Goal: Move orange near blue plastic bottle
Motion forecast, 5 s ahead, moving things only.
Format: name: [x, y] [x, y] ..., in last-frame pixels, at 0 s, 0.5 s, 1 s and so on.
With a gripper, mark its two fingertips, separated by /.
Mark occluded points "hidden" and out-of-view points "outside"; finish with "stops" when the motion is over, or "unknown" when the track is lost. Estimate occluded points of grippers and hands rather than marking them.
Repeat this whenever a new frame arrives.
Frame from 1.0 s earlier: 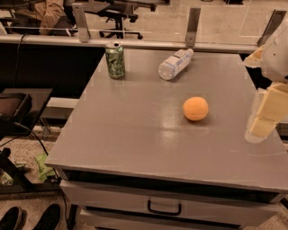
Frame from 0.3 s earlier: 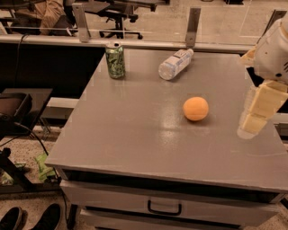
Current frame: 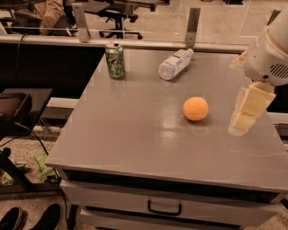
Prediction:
orange: [196, 109] [196, 109] [196, 109] [196, 109] [196, 109] [195, 107] [194, 102] [190, 84] [189, 73] stops
robot gripper: [235, 133]/[234, 120] [220, 129]/[220, 117] [207, 127]/[207, 115] [198, 128]/[199, 112] [195, 125]/[197, 107] [193, 120]/[195, 103] [192, 112]/[194, 99] [187, 94]/[189, 81] [184, 83]/[188, 71] stops

